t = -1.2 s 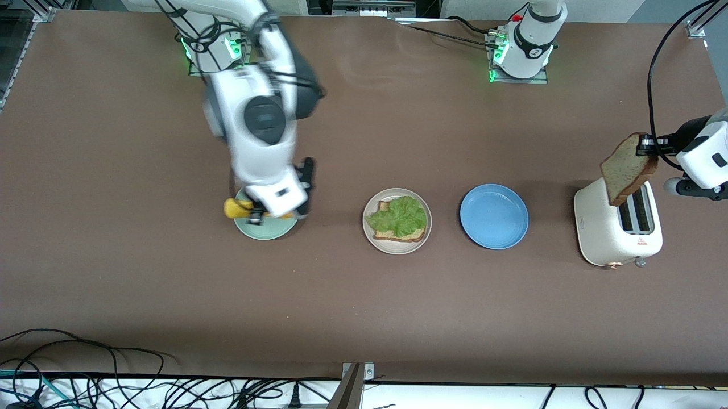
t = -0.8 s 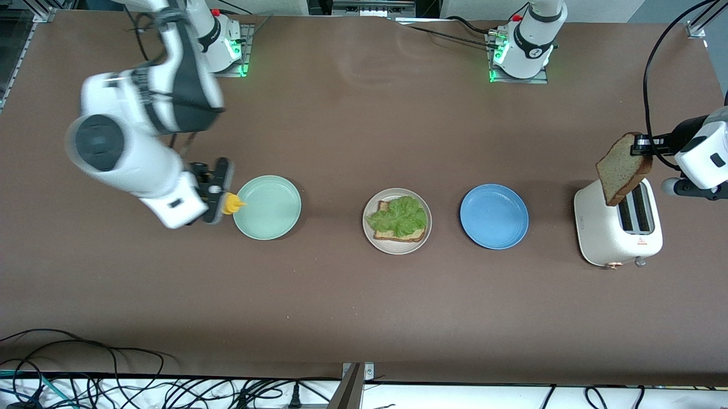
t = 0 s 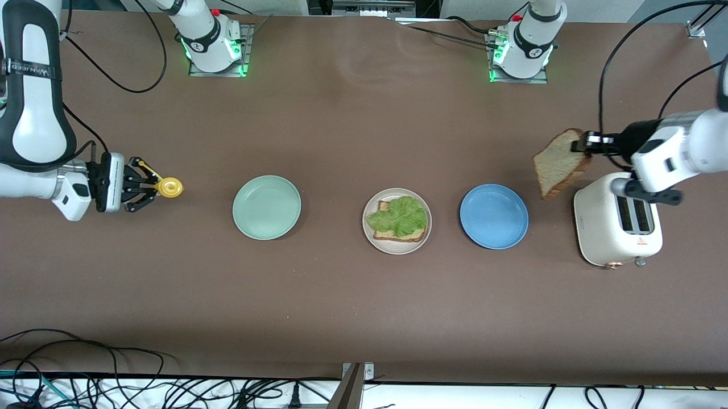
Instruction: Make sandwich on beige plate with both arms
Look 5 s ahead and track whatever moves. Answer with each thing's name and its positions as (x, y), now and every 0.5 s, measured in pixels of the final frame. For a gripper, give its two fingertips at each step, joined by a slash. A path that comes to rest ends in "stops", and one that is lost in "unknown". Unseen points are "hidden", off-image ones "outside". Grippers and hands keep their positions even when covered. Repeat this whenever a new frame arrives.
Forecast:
yellow mustard bottle: (167, 187) (175, 177) (180, 175) (184, 174) stops
slice of bread: (561, 162) (487, 186) (417, 204) (398, 211) (398, 219) stops
robot's left gripper: (571, 146)/(575, 146) (490, 171)/(492, 172) (423, 189)/(425, 189) (410, 201)/(411, 202) (414, 210)/(415, 213) (417, 210)/(423, 220) (446, 203)/(453, 215) (473, 184)/(492, 196) (505, 168)/(539, 180) (573, 162)/(617, 169) (590, 162)/(636, 166)
robot's right gripper: (171, 189)/(171, 186) (179, 180)/(179, 177) (186, 178)/(186, 176) (190, 178)/(190, 175) (192, 179)/(192, 176) (191, 187)/(191, 170) (176, 192)/(178, 167) (138, 197)/(138, 170) (107, 207)/(107, 176) (81, 191)/(95, 164) (44, 179)/(78, 162)

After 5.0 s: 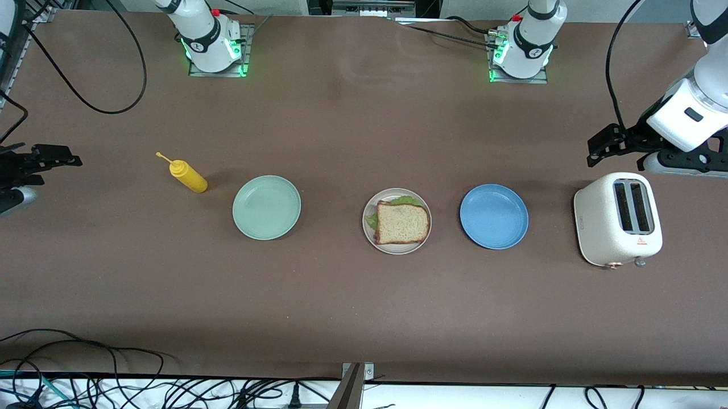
robot's right gripper: (44, 179)/(78, 162) (43, 182)/(85, 168) (59, 184)/(101, 170) (77, 182)/(121, 172) (67, 178)/(111, 169) (71, 170)/(115, 164) (71, 171)/(116, 166) (69, 172)/(115, 168) (65, 172)/(111, 169) stops

